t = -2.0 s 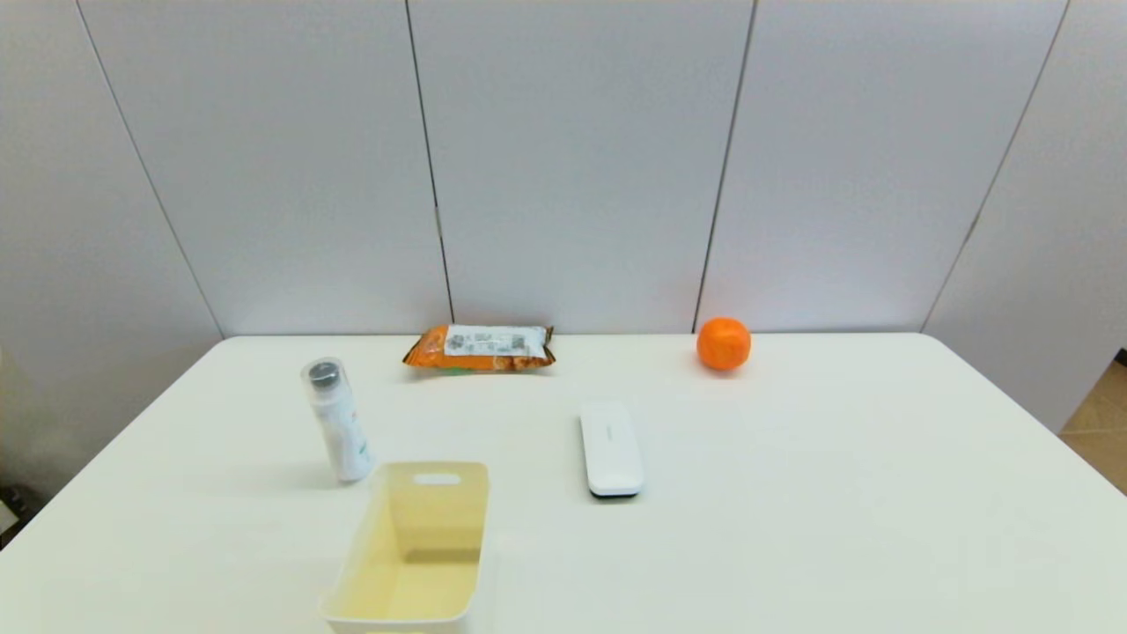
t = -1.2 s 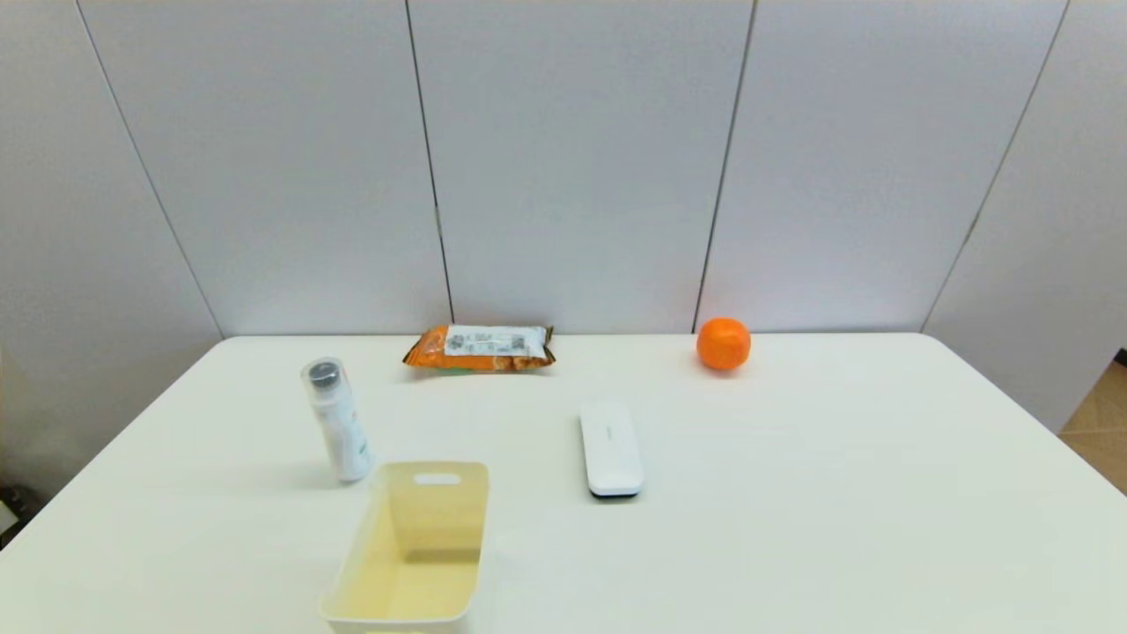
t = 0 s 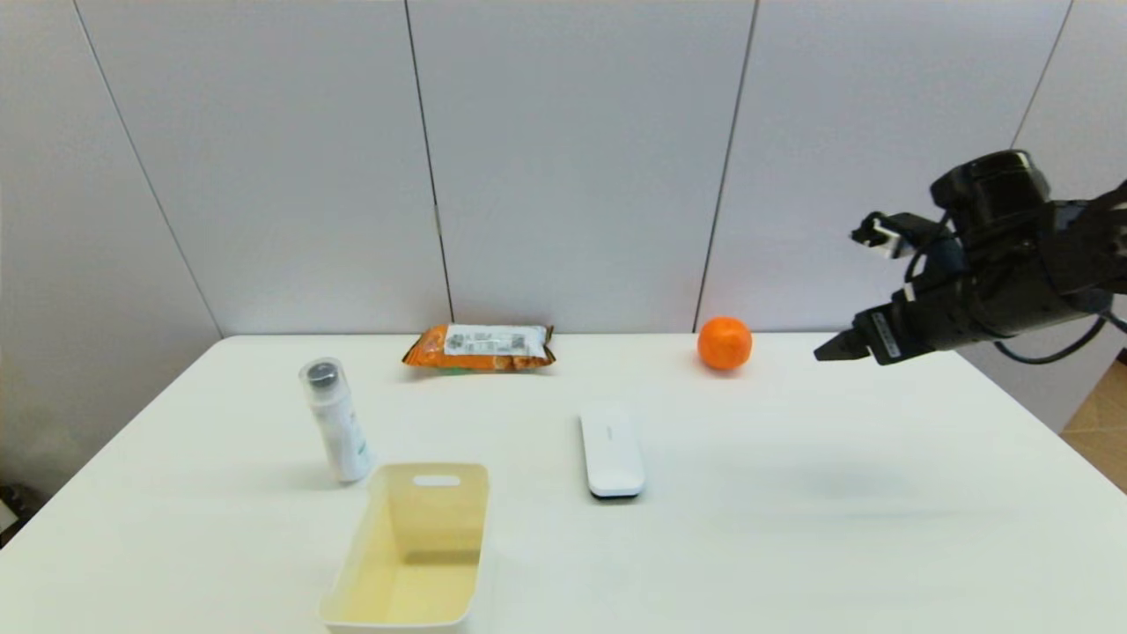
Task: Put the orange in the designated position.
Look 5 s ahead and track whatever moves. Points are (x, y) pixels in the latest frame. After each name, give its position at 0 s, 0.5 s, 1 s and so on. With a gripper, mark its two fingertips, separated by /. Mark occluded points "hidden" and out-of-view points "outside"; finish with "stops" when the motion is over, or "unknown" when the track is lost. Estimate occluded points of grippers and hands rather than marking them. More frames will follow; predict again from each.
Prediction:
orange: (724, 343) (724, 343) (724, 343) (724, 343) (724, 343) (724, 343) (724, 343) (724, 342) (681, 322) (612, 328) (576, 356)
robot's right gripper: (816, 359)/(887, 333) (764, 385)/(824, 360) (724, 364)/(780, 343) (699, 353)/(755, 336) (699, 350)/(754, 333) (694, 356)/(748, 339) (695, 357)/(748, 340) (701, 355)/(738, 343) (656, 337)/(695, 323) (582, 347)/(620, 324) (545, 379)/(582, 352)

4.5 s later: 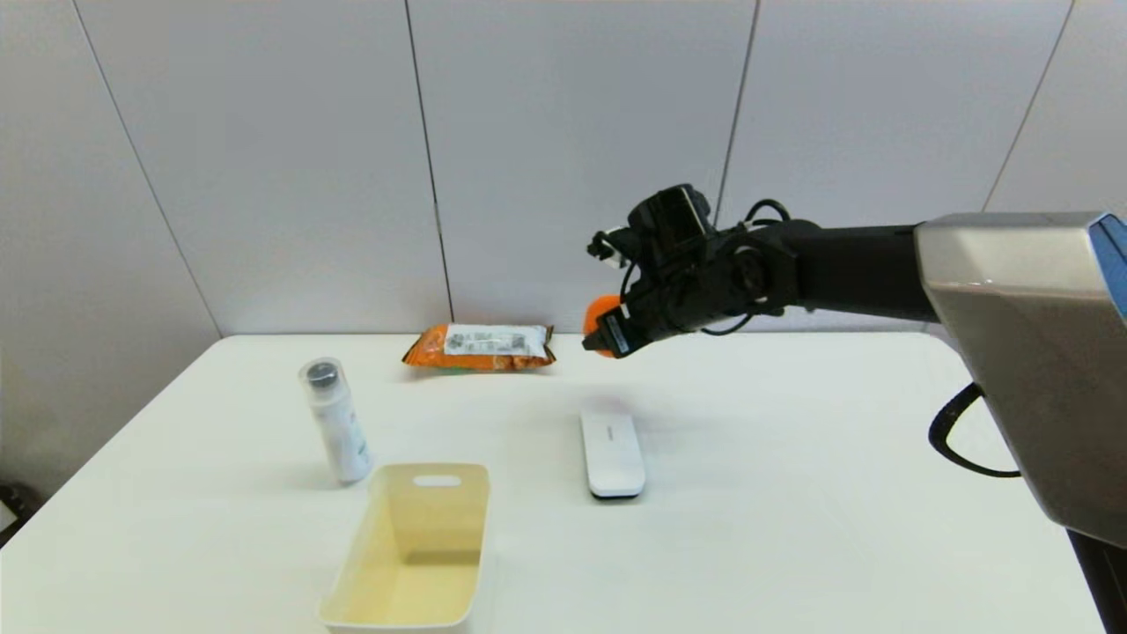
orange: (615, 326) (578, 354) (531, 379) (512, 381) (486, 366) (445, 360) (439, 370) (425, 387) (415, 392) (403, 390) (398, 398)
robot's right gripper: (585, 345)/(624, 322) (548, 376)/(585, 350) (500, 403)/(537, 371) (482, 407)/(517, 373) (454, 386)/(492, 353) (413, 372)/(453, 338) (406, 391)/(445, 356) (392, 410)/(430, 372) (387, 413)/(425, 376) (369, 411)/(407, 372) (365, 423)/(403, 382)

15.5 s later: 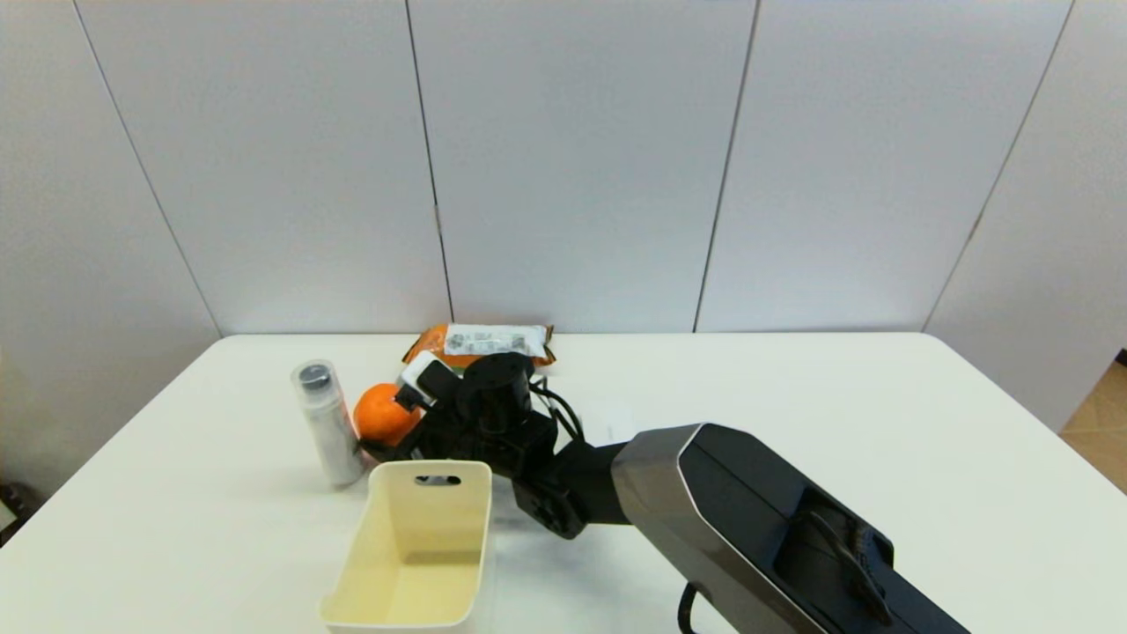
orange: (386, 414) (385, 411) (399, 399) stops
robot's right gripper: (358, 442)/(407, 386) (356, 443)/(408, 384) (384, 415)/(435, 362) (406, 373)/(459, 323) (401, 333)/(459, 284) (393, 266)/(461, 218) (457, 132)/(544, 91) (684, 74)/(779, 54) (903, 140)/(1006, 126) (1066, 252)/outside outside

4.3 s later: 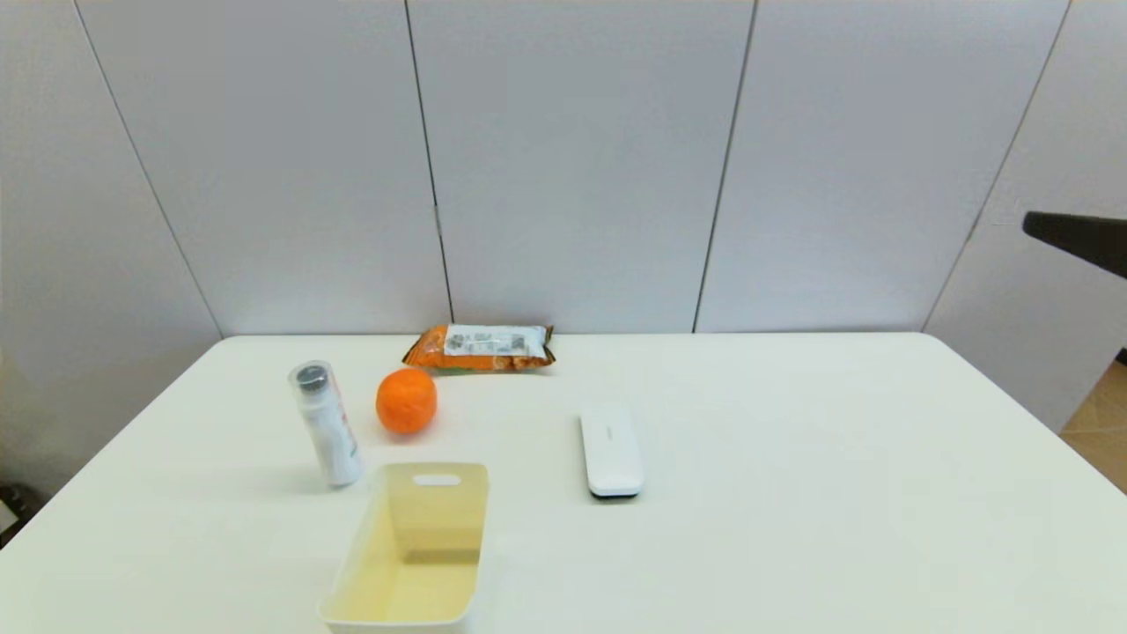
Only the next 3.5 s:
robot's right gripper: (1017, 219)/outside outside outside outside outside outside outside outside

